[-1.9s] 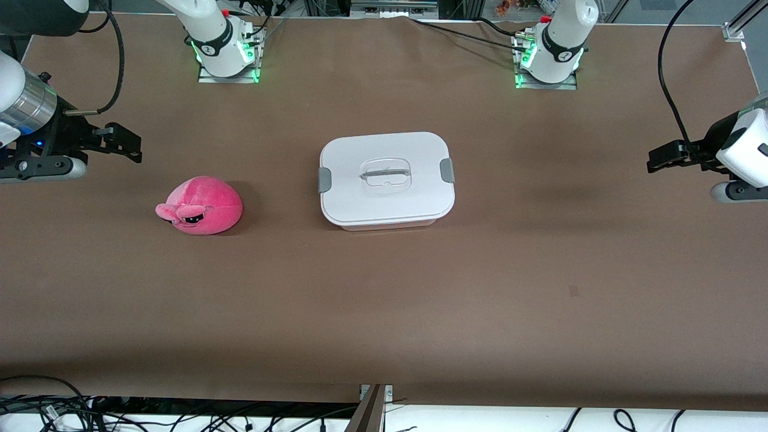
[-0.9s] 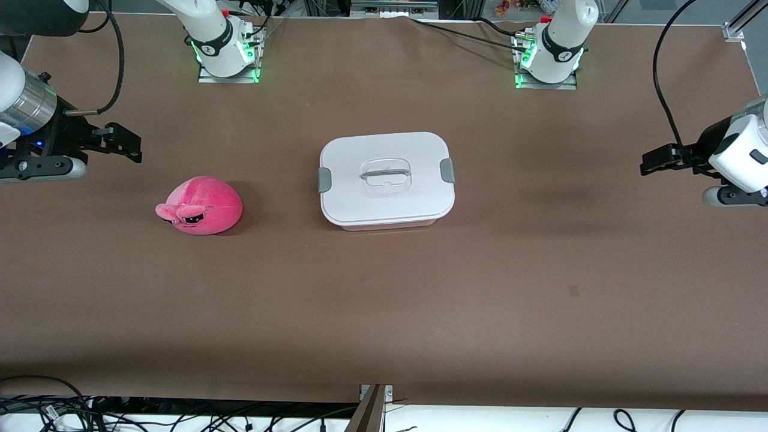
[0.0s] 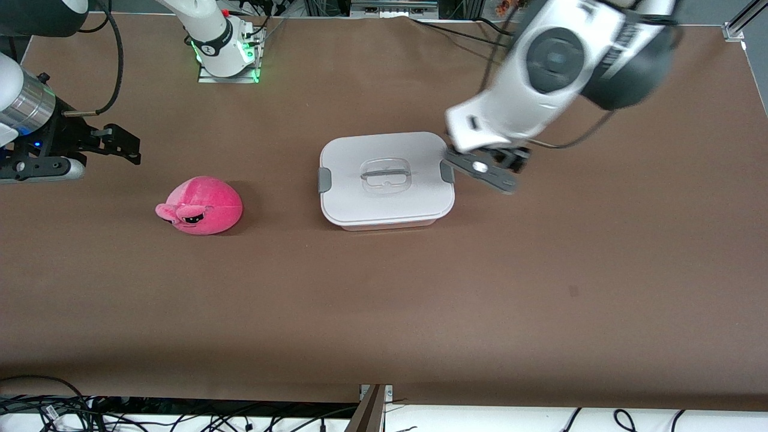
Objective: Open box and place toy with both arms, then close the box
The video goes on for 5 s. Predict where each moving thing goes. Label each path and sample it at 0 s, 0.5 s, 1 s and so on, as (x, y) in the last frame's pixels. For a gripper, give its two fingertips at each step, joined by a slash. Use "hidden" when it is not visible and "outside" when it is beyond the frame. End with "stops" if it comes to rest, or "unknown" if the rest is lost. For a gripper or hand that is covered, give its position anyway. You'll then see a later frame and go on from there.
white box lid with grey clips: (386, 178) (386, 178) (386, 178) (386, 178) (386, 178) (385, 174) (415, 180) (505, 210) (621, 228) (664, 224) (664, 223)
pink plush toy: (200, 205) (200, 205) (200, 205) (200, 205) (200, 205) (200, 205) (200, 206) (200, 206) (233, 199) (294, 179) (332, 174)
robot's left gripper: (456, 144)/(495, 165) (399, 143)/(415, 177) (384, 152)/(391, 185) (384, 153)/(388, 185) (384, 163)/(385, 175) (383, 168)/(384, 170) (393, 161)/(394, 164) (505, 201)/(507, 203) (633, 226)/(635, 229) (678, 221)/(679, 224) (672, 221)/(673, 224)
robot's right gripper: (87, 163)/(137, 161) (92, 173)/(141, 170) (113, 181)/(159, 174) (150, 197)/(188, 191) (166, 197)/(201, 192) (175, 201)/(203, 197) (185, 201)/(194, 200) (184, 202)/(186, 202) (213, 195)/(216, 193) (283, 168)/(284, 165) (333, 161)/(333, 158)

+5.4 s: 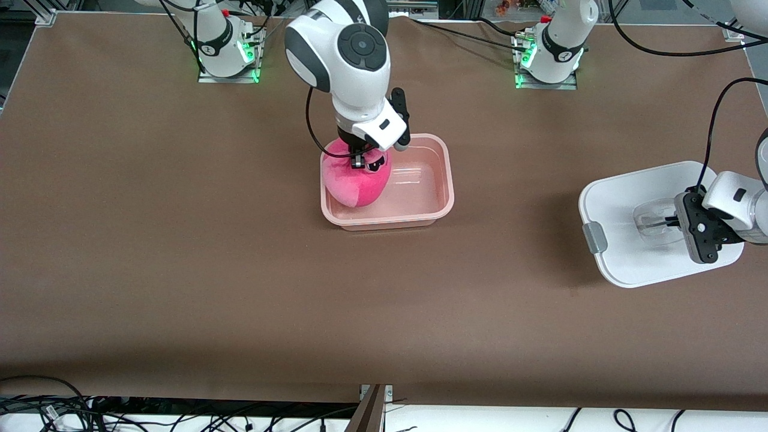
white box lid with grey clips: (661, 223) (657, 224) (656, 224) (656, 224) (656, 224) (652, 224) (566, 214) (453, 190) (401, 176) (388, 172) (387, 176)
pink plush toy: (356, 173) (358, 180) (361, 187) (368, 189) (386, 188) (398, 187) (398, 187) hidden hidden hidden hidden
robot's left gripper: (672, 221)/(672, 224) (668, 221)/(669, 224) (667, 221)/(668, 224) (667, 221)/(668, 224) (666, 220)/(667, 223) (665, 220)/(666, 223) (582, 217)/(582, 220) (442, 179)/(442, 182) (391, 168)/(392, 171) stops
robot's right gripper: (355, 160)/(354, 157) (355, 169)/(355, 166) (356, 181)/(356, 179) (370, 196)/(372, 174) (382, 196)/(387, 165) (343, 198)/(356, 164) (174, 230)/(209, 198) (99, 175)/(147, 156) (95, 140)/(142, 130) (91, 144)/(137, 137) (89, 141)/(137, 133)

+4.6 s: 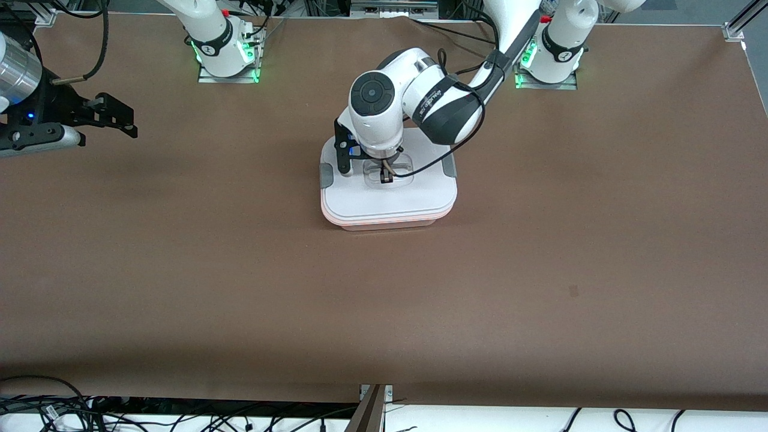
robot's left gripper: (387, 166)/(387, 169) (385, 171)/(385, 173) (383, 170)/(383, 173) (383, 172)/(383, 174) (383, 172)/(383, 175) (382, 174)/(383, 176) (379, 169)/(381, 193) (454, 211)/(473, 246) (553, 245)/(587, 276) (658, 213)/(707, 225) (664, 168)/(713, 174)

